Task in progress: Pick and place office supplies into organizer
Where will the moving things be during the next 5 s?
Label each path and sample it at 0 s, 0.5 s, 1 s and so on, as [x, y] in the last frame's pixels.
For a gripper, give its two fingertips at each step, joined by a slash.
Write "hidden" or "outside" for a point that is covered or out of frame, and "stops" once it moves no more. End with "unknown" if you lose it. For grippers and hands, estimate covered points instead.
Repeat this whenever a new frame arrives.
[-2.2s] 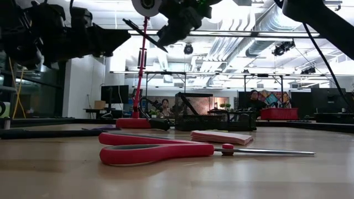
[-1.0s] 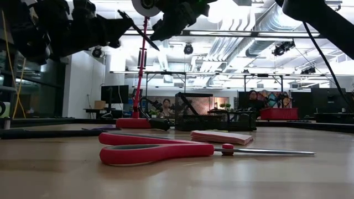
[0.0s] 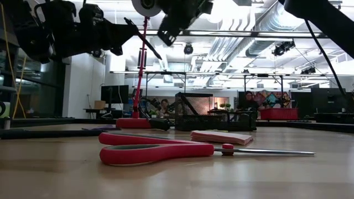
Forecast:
black pen: [143, 39] [145, 41] [146, 43] [171, 59] [197, 76] [197, 89] [191, 104] stops
robot's left gripper: [137, 29]/[137, 28] [138, 29]/[138, 29] [141, 34]/[141, 33] [169, 38]/[169, 38] [194, 63]/[194, 63] [195, 78]/[196, 77] [195, 74]/[197, 72] [200, 57]/[200, 56] [197, 61]/[198, 59] [159, 49]/[161, 47] [110, 69]/[111, 66]
robot's right gripper: [160, 31]/[160, 31] [164, 42]/[164, 42] [196, 30]/[196, 30] [221, 39]/[221, 39] [222, 44]/[222, 44] [223, 43]/[223, 43] [224, 48]/[224, 48] [229, 49]/[229, 49] [220, 73]/[220, 73] [219, 71]/[218, 71] [216, 64]/[216, 64]

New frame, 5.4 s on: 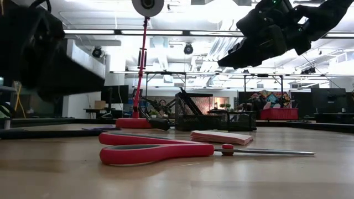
black pen: [54, 134] [54, 134] [54, 134] [54, 134] [54, 133] [62, 130] [99, 118] [121, 115] [137, 102] [155, 82] [161, 76]
robot's left gripper: [103, 89]/[103, 84] [92, 116]/[92, 116] [82, 132]/[83, 131] [84, 129]/[85, 129] [80, 135]/[81, 135] [89, 133]/[89, 133] [126, 122]/[126, 122] [145, 120]/[144, 121] [160, 107]/[159, 107] [173, 88]/[172, 88] [179, 81]/[178, 81]
robot's right gripper: [217, 64]/[217, 64] [218, 63]/[218, 63] [220, 60]/[220, 60] [219, 59]/[219, 59] [218, 56]/[218, 56] [217, 55]/[217, 55] [217, 55]/[217, 55] [216, 51]/[216, 51] [221, 66]/[219, 68] [234, 68]/[224, 77] [217, 74]/[207, 86]

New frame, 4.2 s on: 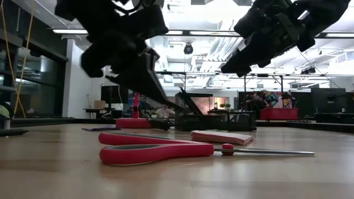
black pen: [145, 93] [161, 75] [161, 75] [161, 75] [164, 75] [165, 74] [165, 73] [164, 74] [164, 89] [170, 134] [169, 135]
robot's left gripper: [164, 100]/[164, 100] [179, 80]/[178, 81] [179, 81]/[178, 82] [180, 80]/[179, 81] [182, 79]/[181, 80] [184, 77]/[183, 78] [184, 78]/[183, 78] [183, 78]/[182, 79] [179, 67]/[179, 68] [136, 45]/[137, 46] [111, 75]/[112, 75]
robot's right gripper: [226, 66]/[221, 71] [235, 76]/[225, 87] [209, 82]/[199, 93] [204, 83]/[195, 94] [201, 81]/[192, 92] [192, 79]/[185, 91] [184, 89]/[178, 98] [182, 94]/[181, 95] [178, 99]/[178, 100] [178, 107]/[178, 107] [178, 113]/[178, 113]

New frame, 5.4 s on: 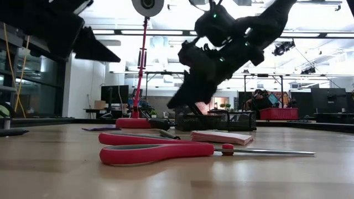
black pen: [169, 135] [169, 135] [169, 135] [169, 135] [169, 135] [169, 135] hidden [163, 134] [169, 130] [181, 130] [184, 130]
robot's left gripper: [120, 60]/[120, 60] [120, 61]/[119, 62] [122, 56]/[122, 58] [122, 56]/[122, 57] [120, 61]/[119, 63] [120, 61]/[119, 63] [120, 61]/[119, 63] [120, 62]/[119, 63] [120, 63]/[118, 64] [129, 81]/[116, 80] [141, 90]/[125, 93]
robot's right gripper: [168, 107]/[168, 107] [166, 97]/[172, 101] [165, 94]/[174, 101] [154, 86]/[165, 94] [141, 106]/[158, 105] [152, 125]/[171, 122] [162, 148]/[175, 143] [172, 153]/[174, 152] [189, 123]/[190, 121] [196, 120]/[196, 120] [203, 74]/[205, 70]

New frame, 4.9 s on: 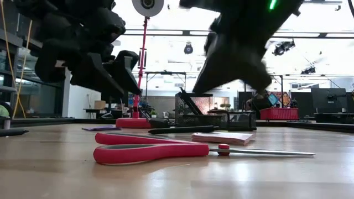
black pen: [184, 130] [184, 130] [184, 130] [184, 130] [184, 130] [184, 130] [184, 130] [184, 130] [187, 128] [200, 113] [217, 87]
robot's left gripper: [139, 93]/[124, 97] [159, 79]/[143, 78] [184, 109]/[173, 109] [189, 103]/[179, 103] [190, 99]/[181, 100] [186, 105]/[179, 106] [190, 123]/[184, 125] [187, 132]/[180, 135] [189, 132]/[188, 133] [204, 117]/[204, 117] [227, 83]/[228, 83]
robot's right gripper: [196, 91]/[197, 88] [228, 39]/[234, 35] [262, 35]/[267, 32] outside outside outside outside outside/[296, 2] [291, 13]/[277, 24] [286, 17]/[274, 27] [263, 40]/[261, 44]

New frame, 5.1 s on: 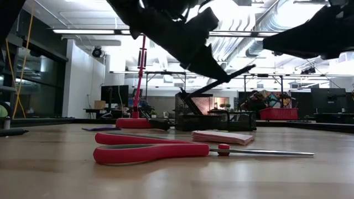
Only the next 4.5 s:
black pen: [220, 81] [200, 54] [196, 50] [193, 47] [194, 49] [199, 52] [203, 56] [200, 70] [194, 94] [188, 101]
robot's left gripper: [228, 79]/[228, 79] [207, 48]/[207, 48] [202, 39]/[202, 38] [202, 39]/[202, 38] [201, 41]/[201, 40] [178, 64]/[182, 65] [163, 67]/[165, 64] [164, 64]/[165, 61] [163, 65]/[165, 62] [162, 71]/[163, 69]
robot's right gripper: [263, 43]/[262, 45] [248, 33]/[248, 38] [213, 23]/[212, 30] [206, 13]/[206, 20] [205, 23]/[205, 25] [205, 36]/[205, 37] [206, 40]/[207, 40] [198, 56]/[199, 56] [189, 78]/[192, 78] [179, 67]/[181, 66]

